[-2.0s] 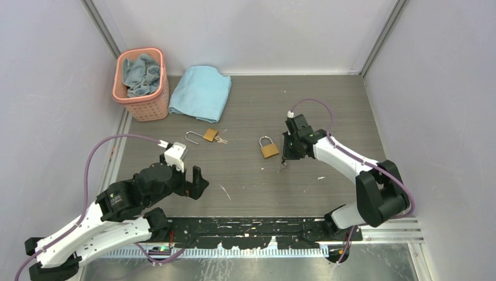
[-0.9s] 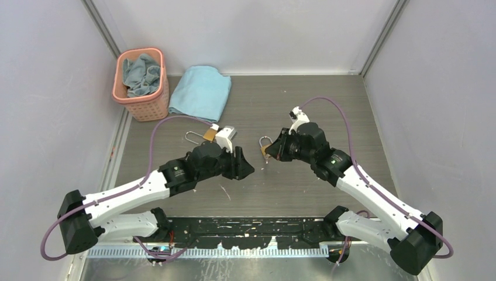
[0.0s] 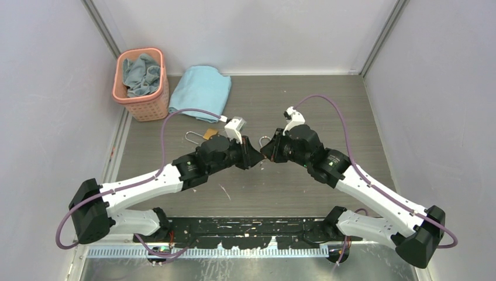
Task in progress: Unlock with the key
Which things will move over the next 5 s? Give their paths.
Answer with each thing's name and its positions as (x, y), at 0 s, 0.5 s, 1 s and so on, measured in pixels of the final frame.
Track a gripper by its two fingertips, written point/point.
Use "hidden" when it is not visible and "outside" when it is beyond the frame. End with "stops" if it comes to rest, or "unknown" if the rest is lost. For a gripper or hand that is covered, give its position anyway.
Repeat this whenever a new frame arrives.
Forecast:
small keys on a ring: (262, 160) (264, 163) (261, 168) (261, 178) (259, 183) (257, 185) (256, 184) (257, 177) (253, 164) (252, 160) (252, 159)
robot's left gripper: (262, 155)/(264, 156) (264, 157)/(264, 157) (262, 163)/(262, 163) (262, 176)/(262, 177) (259, 180)/(259, 180) (258, 181)/(258, 181) (258, 181)/(258, 181) (256, 170)/(257, 182) (250, 160)/(252, 168) (251, 158)/(252, 162) (252, 156)/(253, 157)
robot's right gripper: (262, 150)/(262, 150) (258, 148)/(271, 148) (260, 158)/(269, 155) (257, 165)/(258, 163) (259, 170)/(260, 168) (257, 174)/(258, 171) (258, 175)/(258, 175) (259, 172)/(259, 172) (257, 154)/(257, 154) (254, 151)/(254, 151) (254, 150)/(254, 150)

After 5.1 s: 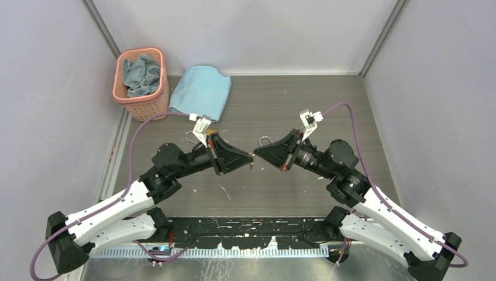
small keys on a ring: (253, 159) (253, 156) (253, 152) (251, 153) (226, 158) (204, 165) (195, 172) (188, 175) stops
robot's left gripper: (252, 155)/(252, 156) (251, 148)/(252, 150) (253, 146)/(253, 147) (252, 146)/(252, 146) (227, 151)/(227, 151) (202, 159)/(203, 159) (191, 171)/(192, 171) (186, 175)/(186, 175) stops
robot's right gripper: (255, 149)/(255, 149) (255, 145)/(255, 144) (257, 141)/(257, 141) (254, 143)/(260, 139) (267, 143)/(281, 141) (269, 149)/(288, 148) (267, 158)/(290, 156) (268, 171)/(292, 166) (267, 177)/(290, 172) (265, 179)/(287, 174) (266, 164)/(287, 159)

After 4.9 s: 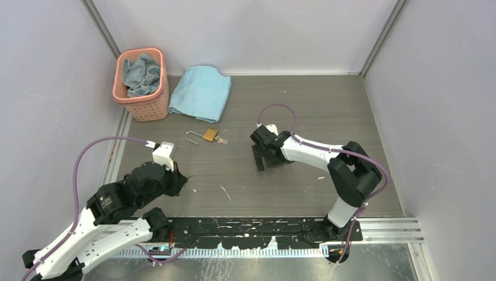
brass padlock: hidden hidden (269, 146) (266, 147) (265, 148) (267, 152) (267, 152) (269, 159) (270, 165) (272, 170) (272, 170)
robot's right gripper: (265, 168)/(286, 162) (261, 154)/(279, 151) (258, 150)/(277, 149) (256, 148)/(274, 149) (255, 149)/(272, 151) (257, 153)/(273, 157) (256, 153)/(272, 158) (260, 169)/(277, 171) (262, 171)/(282, 173) stops

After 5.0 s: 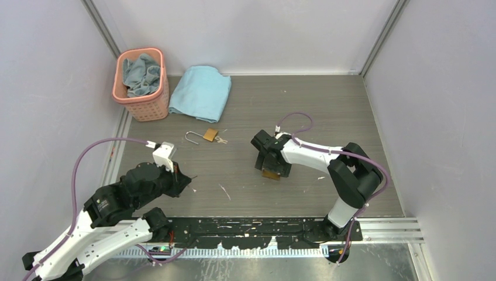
brass padlock: (272, 170) (272, 170) (271, 169) (271, 169) (271, 169) (272, 168) (278, 161) (279, 155) (276, 149) (272, 145) (269, 144)
small keys on a ring: (193, 178) (193, 178) (192, 177) (191, 177) (191, 177) (191, 176) (192, 170) (206, 164) (224, 159) (240, 154) (250, 154)
robot's left gripper: (189, 178)/(190, 179) (189, 178)/(190, 179) (188, 178)/(189, 178) (188, 178)/(188, 178) (187, 177)/(188, 178) (188, 177)/(188, 177) (188, 173)/(189, 173) (201, 160)/(202, 160) (225, 153)/(225, 153) (239, 150)/(240, 150) (248, 151)/(248, 152)
robot's right gripper: (263, 169)/(281, 175) (262, 170)/(281, 175) (262, 171)/(279, 174) (263, 171)/(279, 174) (263, 171)/(280, 174) (263, 170)/(279, 174) (268, 163)/(284, 169) (271, 154)/(285, 164) (267, 136)/(275, 152) (264, 136)/(268, 154) (263, 135)/(268, 153)

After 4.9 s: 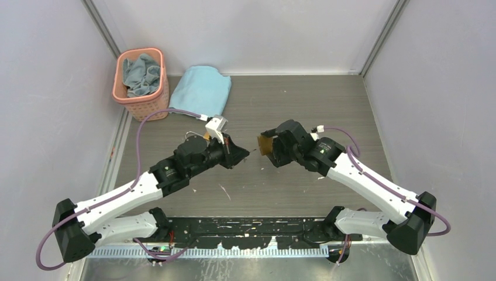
brass padlock: (269, 144) (269, 145) (270, 145) (271, 145) (271, 144) (271, 143) (271, 142) (270, 140) (269, 138) (265, 137) (263, 136)
small keys on a ring: (250, 154) (253, 153) (255, 152) (257, 152) (258, 151) (259, 152) (259, 151) (258, 150) (258, 148) (256, 145) (254, 144)
robot's left gripper: (247, 151)/(248, 151) (251, 151)/(251, 151) (252, 149)/(253, 149) (255, 149)/(256, 149) (257, 149)/(257, 149) (259, 149)/(259, 149) (258, 150)/(259, 150) (258, 146)/(258, 146) (257, 144)/(257, 144) (254, 142)/(254, 142) (255, 139)/(255, 140)
robot's right gripper: (263, 134)/(268, 153) (262, 135)/(267, 154) (263, 135)/(268, 154) (266, 135)/(270, 154) (266, 134)/(270, 153) (266, 134)/(271, 152) (265, 134)/(271, 152) (264, 130)/(270, 147) (264, 130)/(271, 147) (258, 127)/(268, 142) (255, 128)/(265, 143)

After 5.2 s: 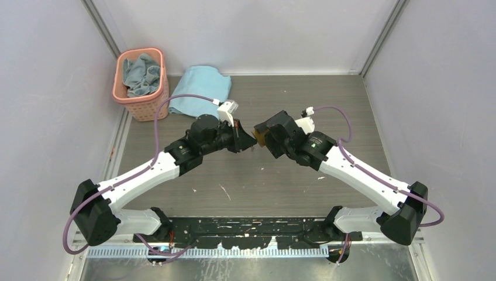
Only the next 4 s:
brass padlock: (263, 136) (262, 137) (259, 138) (259, 140) (259, 142) (261, 142) (261, 143) (260, 144) (253, 151)
small keys on a ring: (254, 144) (253, 144) (251, 144) (250, 146) (250, 152) (251, 152) (251, 152) (250, 154) (243, 163)
robot's left gripper: (254, 139)/(255, 140) (253, 140)/(253, 140) (250, 141)/(251, 141) (250, 142)/(250, 143) (244, 142)/(250, 145) (238, 145)/(252, 149) (246, 142)/(258, 144) (257, 141)/(259, 142) (250, 154)/(253, 155)

